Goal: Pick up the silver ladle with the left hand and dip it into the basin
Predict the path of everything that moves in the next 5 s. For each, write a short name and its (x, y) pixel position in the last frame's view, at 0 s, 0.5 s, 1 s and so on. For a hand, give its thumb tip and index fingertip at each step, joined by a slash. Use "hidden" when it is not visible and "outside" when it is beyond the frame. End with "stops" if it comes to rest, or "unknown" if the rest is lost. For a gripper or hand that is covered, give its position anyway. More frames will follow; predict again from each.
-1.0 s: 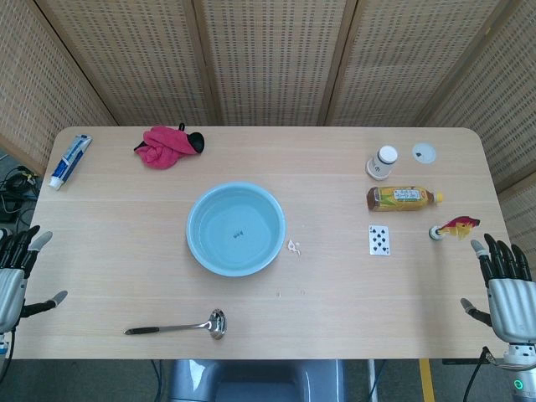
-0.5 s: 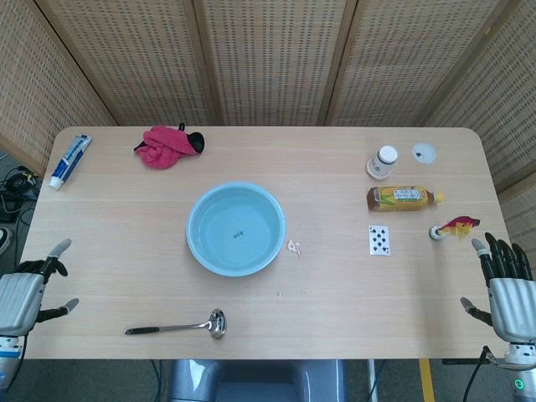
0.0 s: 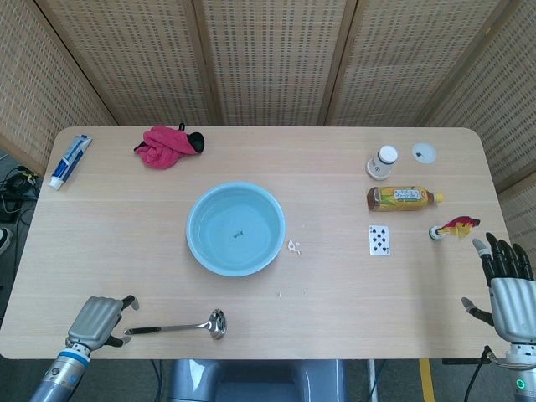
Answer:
silver ladle with black handle: (177, 327) (177, 327) (177, 327) (177, 325) (177, 323) (178, 323) (176, 324) (173, 317) (167, 280) (175, 224) (209, 215)
left hand: (129, 338)/(137, 307) (144, 336)/(149, 318) (152, 335)/(157, 322) (157, 330)/(161, 320) (161, 326)/(165, 317) (162, 324)/(166, 317) (159, 319)/(162, 313) (153, 311)/(156, 305) (143, 271)/(147, 264) (149, 215)/(152, 209) (186, 208)/(189, 202)
right hand: (462, 299)/(474, 240) (461, 300)/(472, 240) (461, 300)/(472, 240) (461, 300)/(472, 240) (461, 300)/(472, 240) (462, 300)/(472, 240) (462, 299)/(473, 240) (462, 300)/(472, 240) (462, 299)/(472, 240) (469, 296)/(480, 237) (472, 292)/(485, 234)

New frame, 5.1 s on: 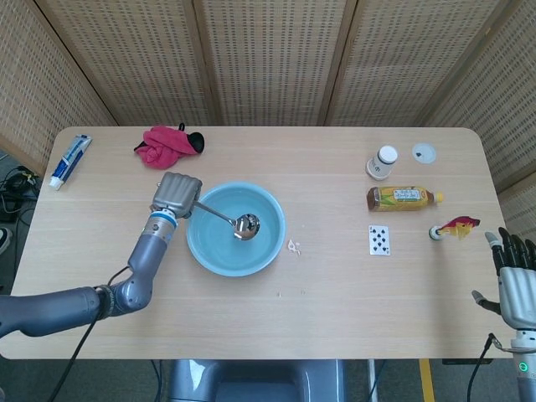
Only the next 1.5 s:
silver ladle with black handle: (216, 214) (229, 217) (232, 216) (231, 211)
left hand: (193, 207)/(197, 200) (215, 214)/(219, 207) (220, 213)/(224, 206) (218, 208)/(222, 202)
right hand: (473, 291)/(487, 233) (477, 291)/(494, 232) (481, 290)/(499, 231) (481, 290)/(499, 231)

